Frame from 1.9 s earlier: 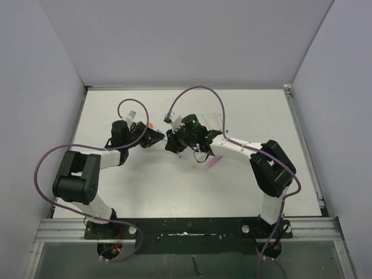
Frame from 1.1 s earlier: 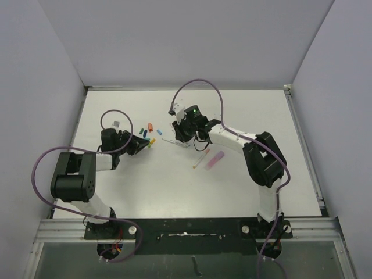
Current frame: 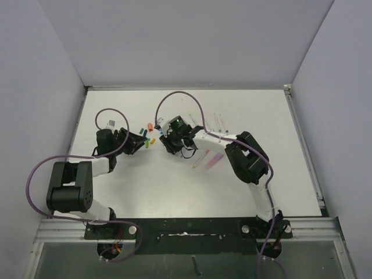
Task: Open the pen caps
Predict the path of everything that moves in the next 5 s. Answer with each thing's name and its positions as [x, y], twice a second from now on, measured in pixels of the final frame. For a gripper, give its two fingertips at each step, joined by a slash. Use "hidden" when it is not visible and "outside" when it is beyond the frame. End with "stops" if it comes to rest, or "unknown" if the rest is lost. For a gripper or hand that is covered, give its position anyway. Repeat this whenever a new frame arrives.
white pen with orange ends: [201, 158] [201, 158] [201, 158] [201, 158] [201, 158] [201, 158] [200, 158] [196, 152] [189, 147] [183, 150] [179, 150]
small salmon-orange pen cap: [207, 151] [207, 151] hidden hidden hidden hidden hidden [188, 136] [184, 138] [179, 140] hidden
robot's left gripper: [144, 142]/[146, 138] [140, 144]/[147, 132] [141, 141]/[148, 129] [145, 142]/[151, 131] [145, 143]/[152, 131] [145, 143]/[152, 131] [147, 144]/[154, 132] [157, 144]/[166, 134] [166, 142]/[176, 133] [172, 144]/[180, 138] [174, 142]/[179, 138]
robot's right gripper: [168, 151]/[171, 147] [171, 150]/[178, 142] [186, 144]/[199, 138] [197, 153]/[211, 150] [195, 156]/[208, 155] [196, 158]/[204, 157] [197, 157]/[200, 157] [198, 153]/[201, 152] [185, 147]/[187, 146] [178, 146]/[180, 144] [174, 149]/[176, 148]

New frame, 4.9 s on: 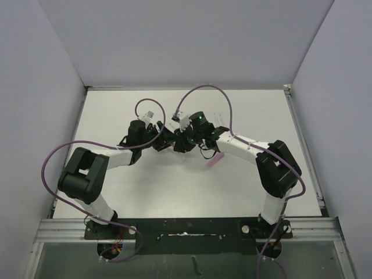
white pen with orange ends: [179, 150] [178, 151] [178, 149] [178, 147] [183, 149] [191, 145] [194, 145] [195, 146] stops
robot's left gripper: [174, 143]/[180, 138] [176, 139]/[177, 138] [176, 138]/[177, 137] [177, 137]/[178, 137] [154, 119]/[155, 118] [150, 132]/[150, 131] [149, 140]/[150, 138] [148, 142]/[150, 139] [144, 138]/[150, 127] [143, 135]/[150, 125] [149, 141]/[157, 132]
robot's right gripper: [174, 149]/[176, 148] [174, 150]/[176, 148] [172, 151]/[178, 146] [174, 149]/[176, 148] [177, 150]/[179, 148] [186, 143]/[188, 142] [192, 146]/[194, 144] [193, 147]/[196, 146] [190, 148]/[199, 145] [195, 141]/[213, 138] [206, 160]/[226, 160]

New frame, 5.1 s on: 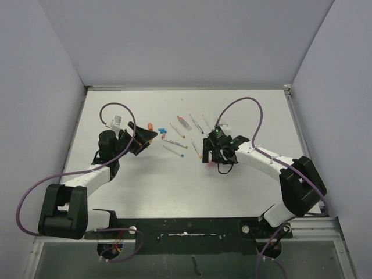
pink highlighter: [215, 160] [215, 160] [215, 160] [216, 161] [216, 159] [210, 154] [202, 149] [190, 145] [187, 145] stops
robot's left gripper: [149, 142]/[157, 133] [149, 142]/[157, 133] [150, 144]/[157, 134] [154, 143]/[162, 133] [157, 142]/[165, 133] [165, 140]/[174, 131] [177, 139]/[185, 133] [182, 139]/[189, 135] [184, 138]/[188, 137] stops
robot's right gripper: [206, 161]/[226, 161] [205, 164]/[225, 165] [204, 162]/[224, 162] [212, 161]/[229, 162] [217, 163]/[226, 163] [213, 160]/[218, 159] [198, 147]/[202, 146] [186, 146]/[190, 144] [183, 147]/[186, 145] [182, 148]/[186, 146] [179, 150]/[184, 147]

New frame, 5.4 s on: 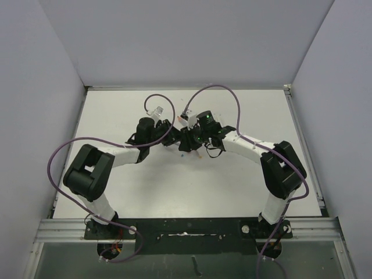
pink highlighter: [187, 145] hidden hidden [196, 159] [205, 144] hidden hidden hidden [209, 145] stops
lilac highlighter cap: hidden hidden hidden [149, 113] [151, 130] [153, 143] hidden [159, 139] stops
robot's left gripper: [184, 136]/[186, 135] [183, 132]/[185, 131] [183, 132]/[185, 131] [148, 109]/[150, 108] [151, 127]/[152, 126] [152, 141]/[154, 139] [153, 144]/[155, 143] [152, 147]/[156, 143] [148, 140]/[153, 135] [145, 137]/[150, 132] [142, 138]/[151, 130]
robot's right gripper: [180, 149]/[183, 147] [181, 145]/[184, 142] [181, 144]/[185, 141] [192, 163]/[195, 161] [199, 147]/[203, 145] [204, 139]/[208, 137] [205, 140]/[209, 138] [203, 140]/[207, 139] [203, 144]/[207, 143] stops

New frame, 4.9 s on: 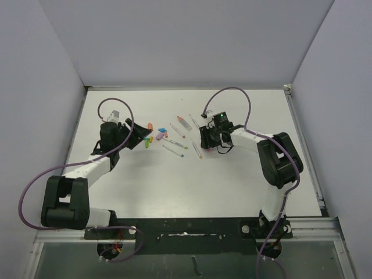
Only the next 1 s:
robot's left gripper: [143, 137]/[150, 131] [132, 135]/[142, 124] [115, 137]/[122, 123]
robot's right gripper: [202, 146]/[208, 144] [205, 141]/[220, 138] [262, 129]/[278, 143]

